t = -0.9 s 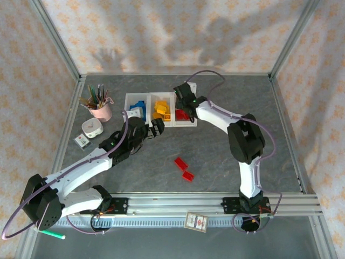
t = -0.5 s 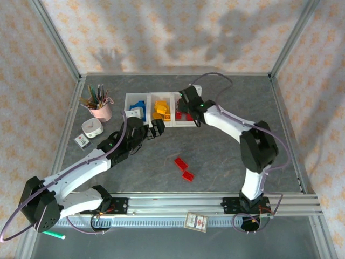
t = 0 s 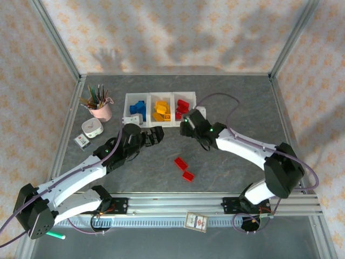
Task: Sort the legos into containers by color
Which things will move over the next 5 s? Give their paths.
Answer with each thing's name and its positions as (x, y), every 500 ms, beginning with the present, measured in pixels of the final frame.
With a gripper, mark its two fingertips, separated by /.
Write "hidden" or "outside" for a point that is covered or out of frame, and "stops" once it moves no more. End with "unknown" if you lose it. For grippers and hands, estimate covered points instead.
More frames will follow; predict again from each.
long red lego brick: (181, 163) (181, 163) hidden hidden hidden hidden hidden hidden (182, 112) stops
robot's left gripper: (143, 132)/(160, 129) (145, 144)/(162, 141) (142, 146)/(159, 141) (142, 147)/(158, 143) (142, 147)/(158, 142) (144, 137)/(162, 133) (144, 130)/(161, 126) (146, 131)/(163, 128) (148, 141)/(164, 138) (143, 151)/(159, 146) (141, 153)/(158, 148)
robot's right gripper: (185, 126)/(200, 127) (179, 153)/(196, 152) (173, 167)/(190, 162) (177, 164)/(185, 161) (179, 151)/(185, 150) (182, 112)/(188, 112) (180, 101)/(189, 101) (177, 111)/(190, 110) (181, 143)/(197, 140) (178, 172)/(194, 166) (181, 177)/(196, 172)

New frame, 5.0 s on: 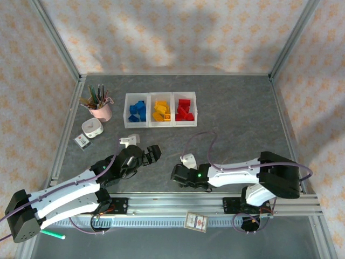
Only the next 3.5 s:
short red lego brick: hidden hidden (188, 157) (183, 129) hidden (189, 105) stops
robot's left gripper: (141, 153)/(158, 148) (142, 153)/(158, 149) (141, 151)/(158, 147) (136, 136)/(154, 131) (127, 131)/(145, 124) (91, 135)/(110, 126) (94, 127)/(113, 122) (97, 122)/(116, 118)
robot's right gripper: (182, 177)/(196, 172) (189, 173)/(194, 172) (187, 154)/(192, 154) (182, 107)/(187, 108) (178, 95)/(197, 96) (246, 122)/(263, 132) (239, 117)/(256, 124) (235, 117)/(252, 122)

